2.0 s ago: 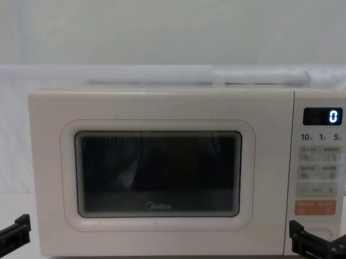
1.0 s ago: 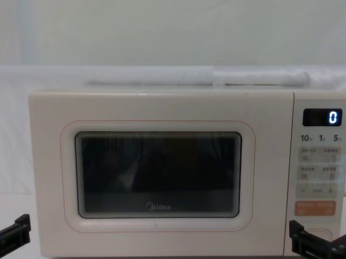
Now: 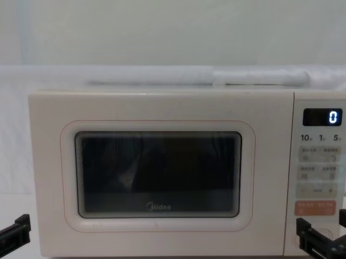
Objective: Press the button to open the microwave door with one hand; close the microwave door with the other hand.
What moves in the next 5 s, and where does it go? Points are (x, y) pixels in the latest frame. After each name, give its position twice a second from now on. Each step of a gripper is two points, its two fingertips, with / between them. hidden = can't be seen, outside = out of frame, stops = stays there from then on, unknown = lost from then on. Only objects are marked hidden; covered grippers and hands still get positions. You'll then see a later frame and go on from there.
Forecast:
right gripper: (300, 224)/(342, 216) (315, 223)/(332, 219) (321, 223)/(329, 221) (325, 226)/(330, 225) (327, 231)/(332, 230) (330, 235)/(335, 234) (323, 239)/(328, 238) (311, 241)/(316, 240) (311, 240)/(316, 239) (316, 239)/(321, 238) (317, 238)/(322, 237)

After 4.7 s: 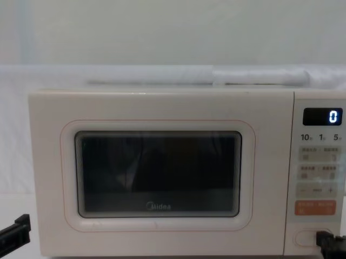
cream microwave door: (161, 173) (161, 173) (161, 173) (159, 182) (124, 190) (54, 191) (25, 188) stops
right gripper: (318, 238)/(323, 237) (316, 238)/(321, 237) (314, 238)/(319, 237) (309, 237)/(314, 236) (310, 235)/(315, 234) (321, 241)/(325, 239) (325, 249)/(330, 248) outside outside outside outside

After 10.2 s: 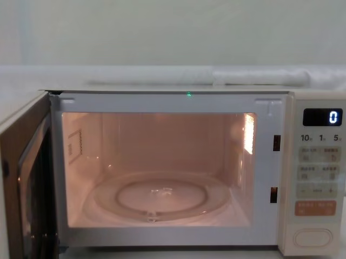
cream microwave door: (25, 188) (25, 188) (104, 189) (157, 187) (166, 181) (165, 179) (164, 176) (162, 175) (160, 173) stops
left gripper: outside outside outside (150, 127)/(144, 124) (206, 123)/(200, 121) (239, 119)/(233, 116) (271, 114)/(266, 112) (269, 111)/(263, 109) (257, 108)/(251, 107) (241, 110)/(235, 108) (218, 117)/(211, 115)

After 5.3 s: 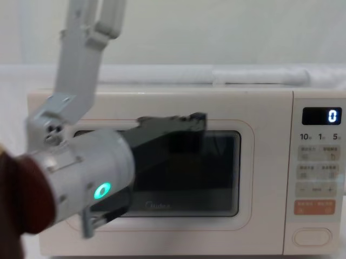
left gripper: (204, 121)/(197, 119) (107, 134)/(100, 133) (37, 135)/(30, 134) outside outside outside outside (0, 224)/(0, 215) (6, 224)/(0, 214) (12, 223)/(0, 214) (18, 223)/(0, 213)

